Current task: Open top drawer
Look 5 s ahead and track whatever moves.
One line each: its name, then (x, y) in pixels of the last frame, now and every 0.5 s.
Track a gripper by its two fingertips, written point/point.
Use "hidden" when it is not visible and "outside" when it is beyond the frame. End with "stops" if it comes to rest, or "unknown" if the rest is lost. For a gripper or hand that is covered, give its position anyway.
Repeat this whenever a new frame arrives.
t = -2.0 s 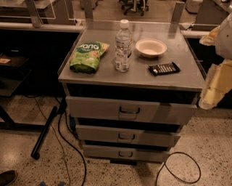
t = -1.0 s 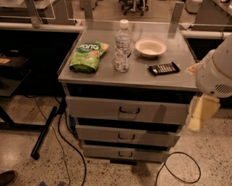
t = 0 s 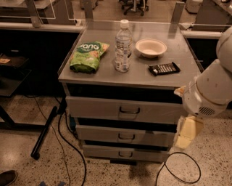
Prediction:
robot gripper with yellow fingers: (178, 148)/(175, 92) (160, 150)/(162, 98) (150, 147)/(154, 99) (146, 144)/(152, 99) (145, 140)/(150, 98) (145, 137)/(150, 97) (144, 135)/(150, 96) (145, 138)/(150, 98) (149, 142)/(153, 100) (155, 148)/(156, 105) (153, 143)/(158, 101)

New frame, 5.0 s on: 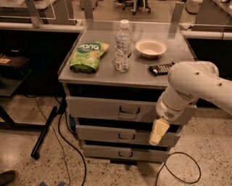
gray top drawer: (130, 104) (130, 104) (130, 104) (130, 104) (130, 108) (130, 111) (130, 114) stops
robot gripper with yellow fingers: (153, 143)/(158, 101) (148, 137)/(153, 96) (142, 134)/(147, 95) (142, 136)/(147, 96) (146, 140)/(150, 100) (155, 152)/(158, 108) (160, 160)/(163, 113) (168, 169)/(166, 121) (188, 185)/(181, 134) (183, 179)/(177, 129) (171, 162)/(169, 117)

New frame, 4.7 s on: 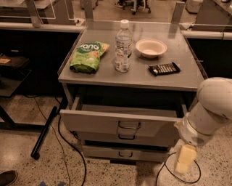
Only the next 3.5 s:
gray top drawer: (130, 114) (130, 114) (130, 114) (130, 115) (130, 118) (130, 122) (130, 126) (130, 129)
robot gripper with yellow fingers: (179, 172)/(175, 125) (167, 157)/(166, 113) (160, 154)/(161, 111) (158, 157)/(160, 114) (164, 164)/(164, 120) (173, 174)/(170, 128) (182, 182)/(175, 134) (186, 185)/(178, 138)

